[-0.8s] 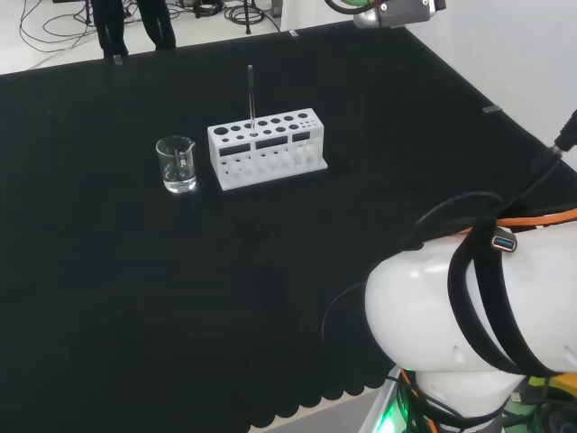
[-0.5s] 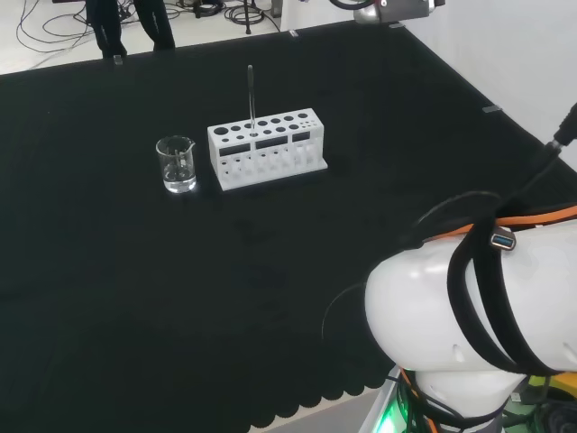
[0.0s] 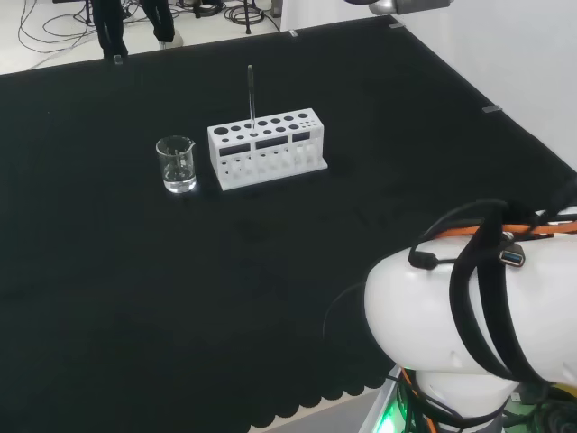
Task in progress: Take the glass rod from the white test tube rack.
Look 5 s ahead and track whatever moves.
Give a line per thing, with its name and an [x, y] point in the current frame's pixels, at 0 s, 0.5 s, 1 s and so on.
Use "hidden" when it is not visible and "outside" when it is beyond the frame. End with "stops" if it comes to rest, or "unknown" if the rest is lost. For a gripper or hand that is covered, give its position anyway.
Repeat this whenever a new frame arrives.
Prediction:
robot's hand: outside outside outside outside outside outside outside [259, 9] [254, 36] [253, 59] [250, 76]

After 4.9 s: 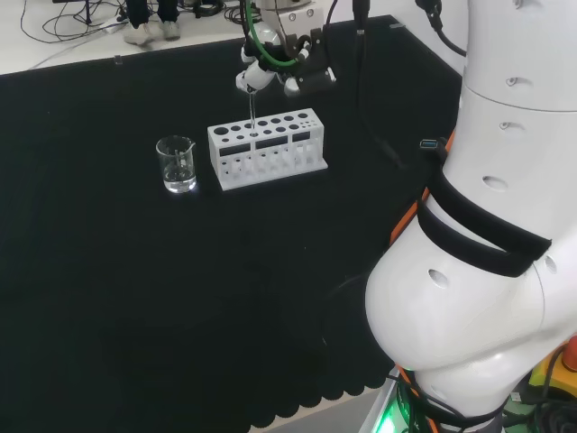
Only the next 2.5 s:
glass rod: [252, 118] [252, 118] [252, 118] [252, 118] [251, 115] [252, 100]
robot's hand: [251, 72] [248, 81] [264, 84] [255, 84] [252, 73] [257, 60]

